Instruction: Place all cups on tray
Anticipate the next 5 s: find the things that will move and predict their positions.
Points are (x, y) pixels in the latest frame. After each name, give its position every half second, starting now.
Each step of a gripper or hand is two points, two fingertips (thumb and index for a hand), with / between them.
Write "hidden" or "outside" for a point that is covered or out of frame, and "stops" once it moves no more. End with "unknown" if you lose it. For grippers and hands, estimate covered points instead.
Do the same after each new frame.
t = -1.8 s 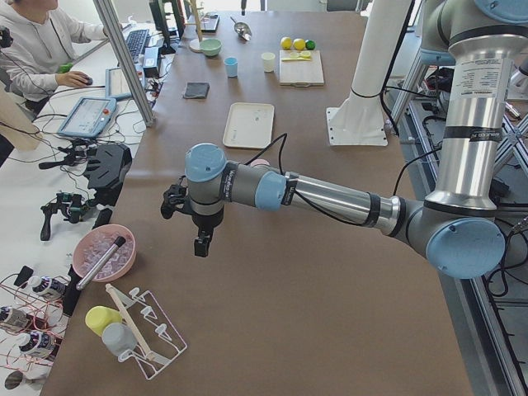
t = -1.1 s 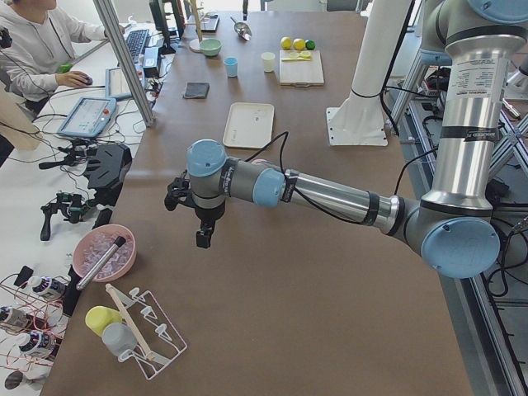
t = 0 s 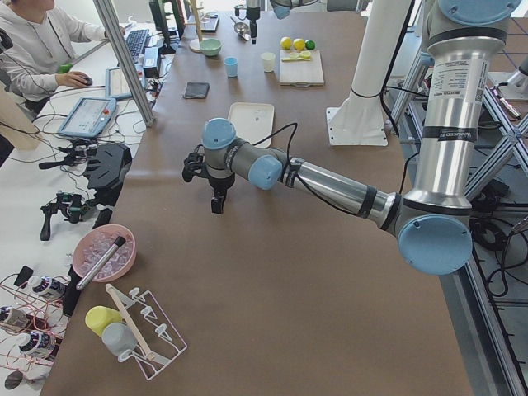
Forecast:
pink cup: hidden hidden (261, 172) (261, 172) (261, 172) (261, 172) (261, 172) (261, 172) (261, 172) (261, 172) (258, 159)
cream cup: (268, 62) (268, 62) (268, 62) (268, 62) (267, 64) (265, 69) (262, 75) (260, 81) (263, 91) (265, 100) hidden
hand on the right: (116, 35)/(124, 33) (116, 35)/(124, 33) (120, 35)/(130, 32) (132, 34)/(144, 32) (134, 35)/(146, 34) (134, 35)/(145, 33) (134, 35)/(144, 33) (131, 36)/(141, 33) (122, 40)/(130, 39) (113, 44)/(119, 44) (109, 44)/(116, 43)
robot's left gripper: (219, 212)/(226, 189) (225, 202)/(231, 180) (226, 201)/(231, 179) (227, 200)/(232, 178) (227, 200)/(232, 178) (232, 198)/(234, 177) (243, 187)/(244, 168) (254, 179)/(254, 163) (260, 180)/(261, 165) (261, 179)/(261, 174) (260, 168)/(260, 167)
robot's right gripper: (253, 44)/(252, 38) (261, 54)/(259, 48) (265, 58)/(262, 52) (267, 58)/(264, 53) (267, 62)/(266, 60) (264, 61)/(264, 61) (258, 66)/(258, 66) (259, 81)/(259, 81) (265, 92)/(265, 92) (266, 100)/(266, 100) (265, 102)/(265, 101)

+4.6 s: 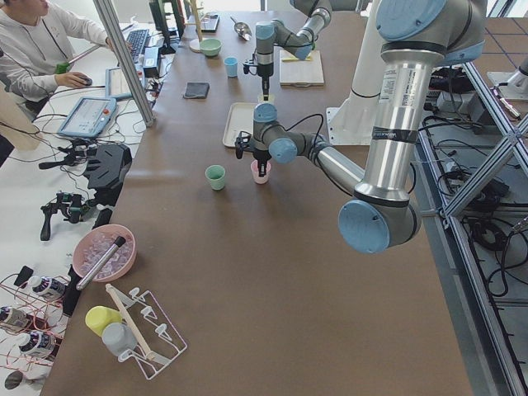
pink cup: (261, 172) (257, 153) (253, 137) (251, 127) (254, 125) (256, 127) stops
blue cup: (231, 67) (231, 67) (231, 67) (231, 67) (231, 67) (231, 67) (231, 67) (231, 67) (231, 69) (232, 73) (233, 78)
hand on the right: (110, 45)/(116, 45) (109, 43)/(116, 41) (112, 40)/(119, 37) (121, 35)/(130, 33) (125, 30)/(135, 27) (125, 31)/(136, 29) stops
robot's left gripper: (261, 176)/(261, 176) (259, 160)/(259, 160) (253, 140)/(252, 139) (251, 130)/(251, 130) (256, 129)/(256, 129) (259, 131)/(259, 131) (260, 132)/(259, 131) (260, 135)/(259, 127) (246, 135)/(244, 120) (226, 143)/(227, 127) (214, 162)/(219, 147)
robot's right gripper: (266, 101)/(265, 101) (265, 102)/(265, 102) (262, 102)/(262, 102) (260, 102)/(260, 101) (249, 92)/(251, 85) (232, 72)/(233, 64) (223, 61)/(223, 53) (223, 58)/(223, 49) (230, 64)/(230, 55) (231, 66)/(231, 62) (233, 72)/(233, 71)

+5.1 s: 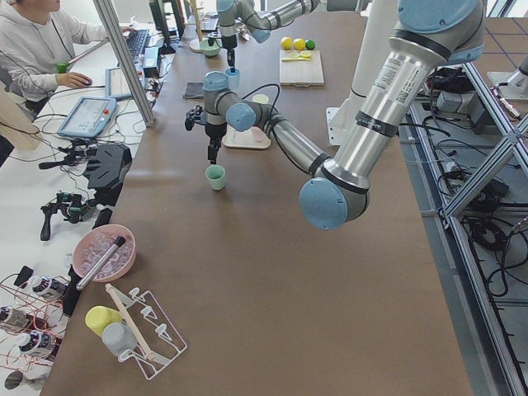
green cup: (215, 177) (215, 177) (215, 177) (215, 177) (218, 174) (220, 170) (227, 154) (233, 137) (238, 127) stops
blue cup: (233, 78) (238, 87) (243, 96) (247, 103) (245, 103) (243, 102) hidden hidden hidden hidden (241, 103)
robot's left gripper: (213, 164)/(218, 149) (204, 183)/(210, 167) (205, 189)/(211, 174) (212, 190)/(217, 177) (214, 187)/(216, 181) (218, 177)/(218, 176) (222, 149)/(222, 148) (234, 134)/(234, 133) (239, 130)/(239, 130) (238, 133)/(238, 128) (229, 135)/(231, 121)
robot's right gripper: (233, 73)/(233, 73) (240, 87)/(240, 87) (247, 95)/(247, 95) (248, 97)/(248, 97) (247, 98)/(247, 98) (244, 96)/(244, 96) (241, 96)/(242, 93) (233, 84)/(236, 77) (233, 72)/(235, 64) (233, 69)/(235, 61) (230, 61)/(232, 54)

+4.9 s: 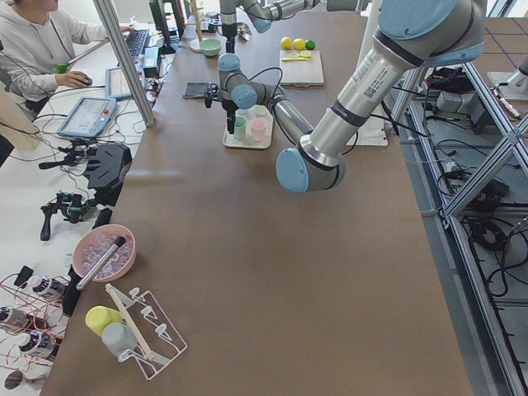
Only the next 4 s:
hand on the left: (80, 75)/(89, 78) (80, 75)/(88, 79) (79, 75)/(87, 79) (79, 75)/(87, 79) (79, 75)/(87, 79) (79, 75)/(87, 79) (64, 63)/(70, 70) stops
hand on the right: (125, 32)/(136, 31) (125, 32)/(136, 31) (125, 32)/(135, 31) (125, 32)/(135, 31) (124, 31)/(135, 29) (123, 30)/(134, 27) (92, 42)/(100, 42) (86, 48)/(94, 48) (87, 53)/(95, 52)
robot's left gripper: (232, 134)/(233, 120) (209, 164)/(216, 148) (200, 222)/(212, 202) (221, 245)/(229, 221) (224, 242)/(232, 217) (225, 242)/(233, 216) (225, 243)/(232, 217) (223, 253)/(229, 226) (223, 256)/(228, 229)
robot's right gripper: (231, 63)/(233, 56) (233, 45)/(233, 38) (242, 28)/(242, 21) (249, 20)/(249, 13) (249, 19)/(248, 11) stops

